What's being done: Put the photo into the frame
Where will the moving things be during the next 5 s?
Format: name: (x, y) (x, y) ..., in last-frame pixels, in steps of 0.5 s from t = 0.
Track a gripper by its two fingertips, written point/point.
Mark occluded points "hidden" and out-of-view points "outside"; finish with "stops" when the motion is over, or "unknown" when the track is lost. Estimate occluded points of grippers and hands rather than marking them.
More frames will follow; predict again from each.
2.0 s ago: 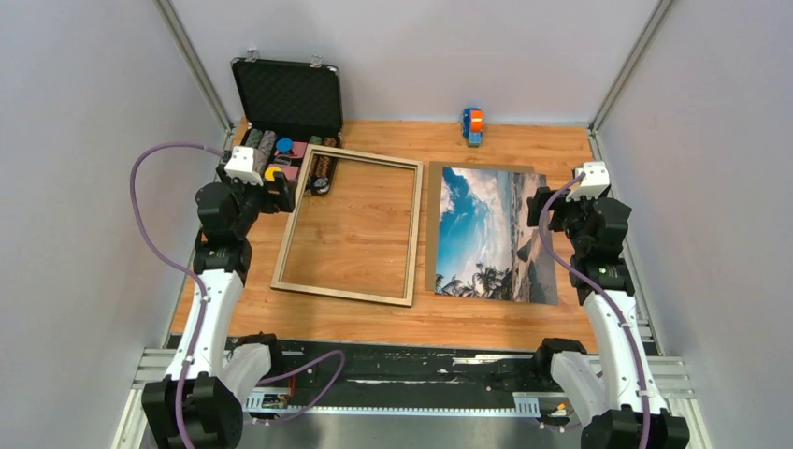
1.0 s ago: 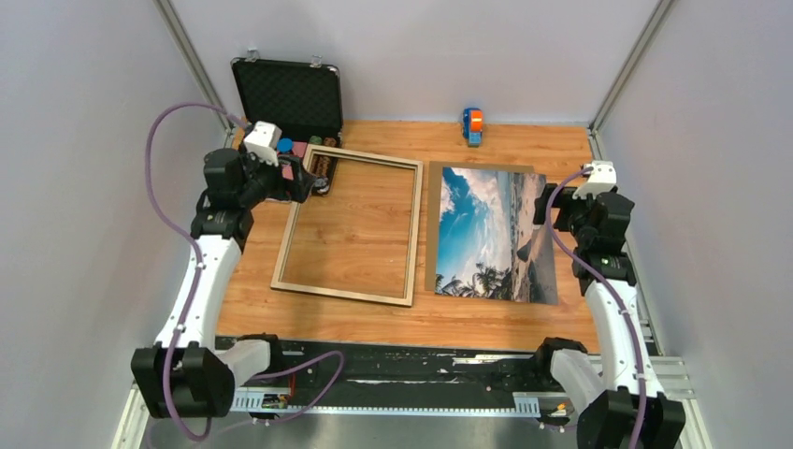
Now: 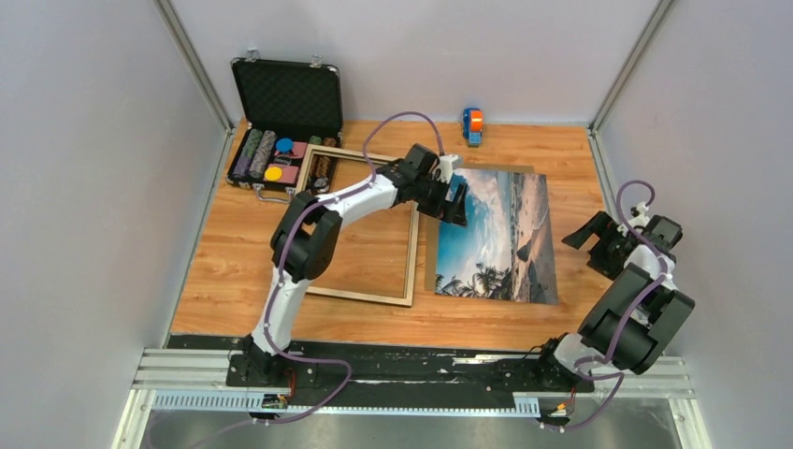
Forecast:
robot's left gripper: (445, 217)/(467, 225) (461, 233)/(484, 241) stops
robot's right gripper: (564, 239)/(587, 260) (560, 242)/(578, 264) (564, 240)/(582, 262) (573, 243)/(594, 265) (566, 234)/(579, 253) (567, 234)/(578, 250) (571, 232)/(579, 242) (571, 233)/(577, 240) (573, 241)/(577, 250) (569, 244)/(572, 259) (570, 242)/(572, 262)

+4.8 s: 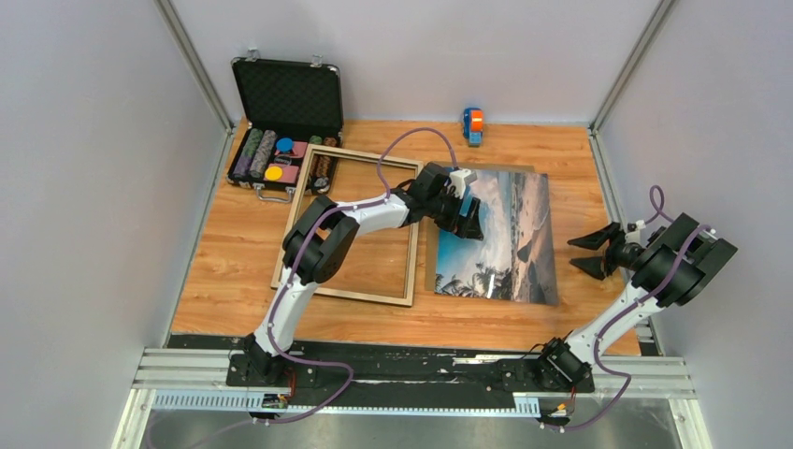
clear plastic sheet: (506, 238) (506, 239) (507, 239) (507, 239) (507, 239) (508, 239) (509, 239) (513, 239) (520, 239) (527, 238) (530, 238)
robot's left gripper: (463, 230)/(483, 240) (463, 230)/(483, 240) (463, 230)/(484, 240) (464, 230)/(485, 240) (464, 230)/(486, 240) (465, 230)/(486, 239) (465, 231)/(485, 239) (469, 233)/(487, 241) (470, 235)/(487, 243) (475, 242)/(490, 251) (474, 242)/(490, 252)
robot's right gripper: (570, 243)/(572, 261) (570, 244)/(573, 265) (574, 250)/(580, 272) (576, 254)/(585, 276) (575, 253)/(583, 275) (574, 250)/(578, 272) (575, 248)/(578, 268) (579, 237)/(577, 256) (583, 230)/(579, 246) (587, 223)/(582, 237) (577, 242)/(577, 247)

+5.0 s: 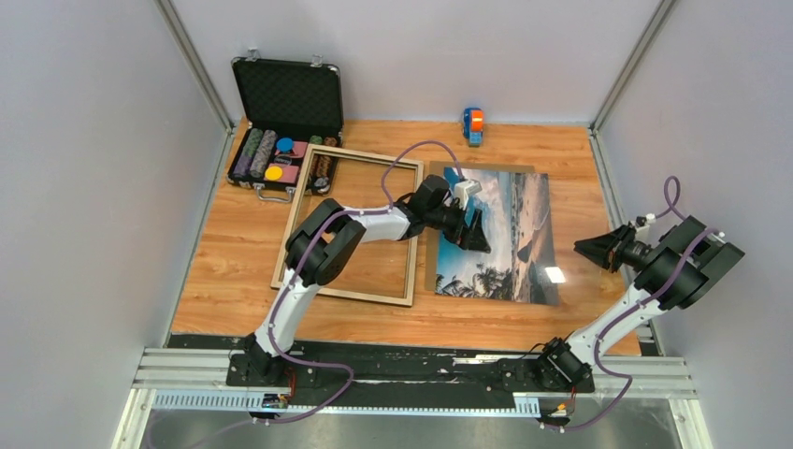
clear plastic sheet: (530, 238) (533, 237) (534, 231) (525, 218) (509, 202) (482, 190) (457, 187) (453, 187) (450, 189) (444, 196) (428, 212)
robot's left gripper: (474, 242)/(490, 252) (444, 232)/(463, 239) (407, 207)/(428, 212) (373, 192)/(395, 195) (303, 190)/(332, 189) (270, 209)/(300, 206) (283, 222)/(305, 219) (293, 227)/(304, 225) (300, 229)/(307, 228) (309, 233)/(315, 231) (312, 234)/(318, 232)
robot's right gripper: (577, 243)/(577, 246) (578, 240)/(577, 241) (581, 222)/(581, 223) (579, 201)/(579, 201) (542, 181)/(542, 181) (503, 167)/(503, 168) (481, 162)/(481, 162) (479, 166)/(479, 166) (479, 166)/(479, 167) (472, 175)/(472, 175) (454, 182)/(454, 182)

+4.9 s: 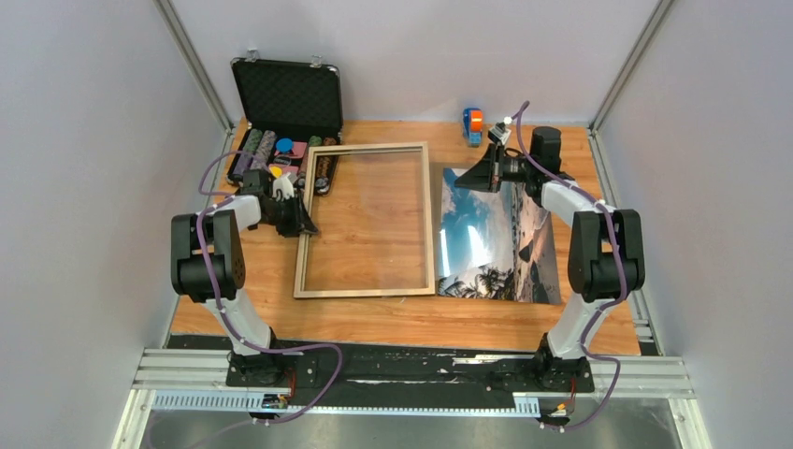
wooden picture frame: (367, 221) (375, 228) stops
clear plastic sheet: (429, 211) (425, 217) (419, 220) (416, 221) (413, 223) (405, 225) (395, 227) (389, 228) stops
robot's left gripper: (312, 234)/(318, 232) (319, 237)/(325, 236) (324, 237)/(330, 235) (323, 237)/(335, 234) (317, 235)/(337, 230) (302, 223)/(325, 217) (298, 211)/(321, 208) (305, 217)/(322, 215) (309, 218)/(318, 216) stops
robot's right gripper: (455, 182)/(455, 182) (453, 179)/(453, 179) (452, 183)/(452, 184) (452, 185)/(452, 186) (452, 188)/(452, 188) (444, 193)/(444, 193) (433, 193)/(433, 193) (423, 196)/(423, 197) (417, 199)/(417, 200) stops

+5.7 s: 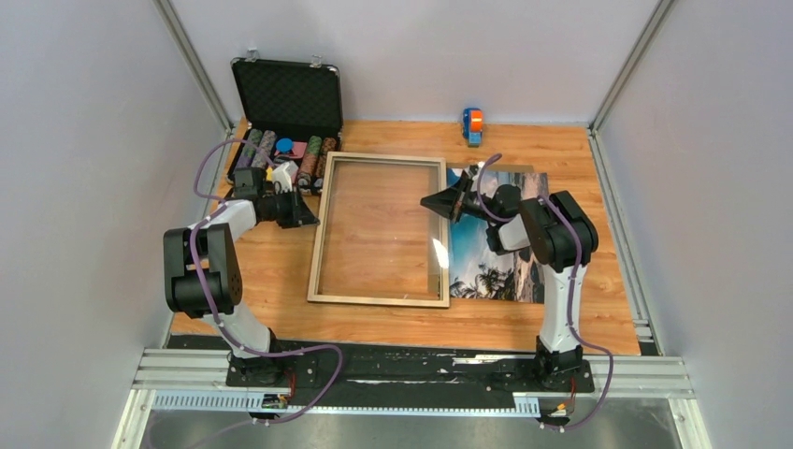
robot's right gripper: (422, 198)/(422, 199) (421, 204)/(421, 205) (422, 205)/(422, 206) (421, 209)/(421, 209) stops

